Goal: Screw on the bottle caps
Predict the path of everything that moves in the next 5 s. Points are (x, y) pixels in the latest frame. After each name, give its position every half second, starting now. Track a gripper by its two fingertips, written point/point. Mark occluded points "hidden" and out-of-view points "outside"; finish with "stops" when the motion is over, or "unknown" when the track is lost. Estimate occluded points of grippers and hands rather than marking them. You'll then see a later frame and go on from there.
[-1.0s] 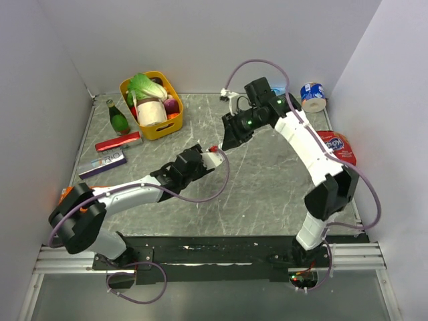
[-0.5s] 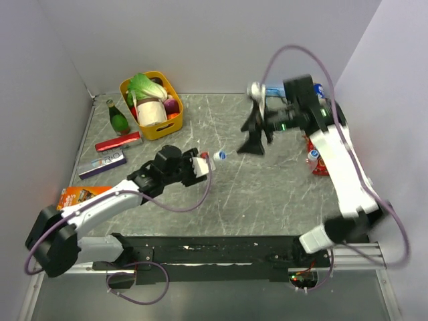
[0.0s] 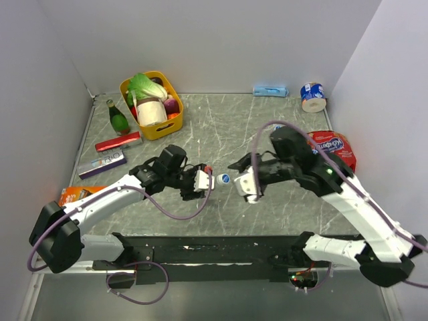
clear plastic bottle with blue cap: (211, 181) (210, 173) (207, 159) (212, 147) (213, 158) (211, 174) (210, 174) (207, 165) (210, 166) stops
robot's left gripper: (207, 181)/(206, 197) (208, 180)/(206, 196) (199, 160)/(205, 173) (191, 134)/(197, 144) (195, 148)/(199, 161) (201, 177)/(200, 192) (201, 179)/(200, 194) (195, 166)/(199, 180) (195, 150)/(200, 162) (199, 157)/(204, 171) (211, 171)/(216, 185)
robot's right gripper: (234, 183)/(228, 168) (226, 185)/(221, 175) (218, 156)/(219, 148) (226, 147)/(231, 148) (235, 127)/(240, 116) (231, 180)/(226, 163) (224, 177)/(221, 171) (215, 160)/(216, 154) (214, 161)/(214, 161) (235, 126)/(241, 116) (224, 160)/(227, 140)

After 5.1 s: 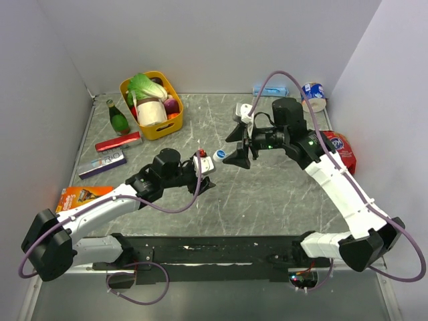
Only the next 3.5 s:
clear plastic bottle with blue cap: (211, 166) (211, 164) (216, 158) (244, 146) (248, 152) stops
robot's left gripper: (211, 171)/(215, 185) (212, 171)/(216, 186) (206, 165)/(215, 186) (185, 173)/(197, 191) stops
robot's right gripper: (222, 160)/(225, 141) (215, 161)/(216, 147) (220, 152)/(221, 144) (244, 145)/(247, 139) (245, 152)/(248, 147) (244, 153)/(248, 146) (243, 153)/(250, 143) (241, 154)/(252, 138)

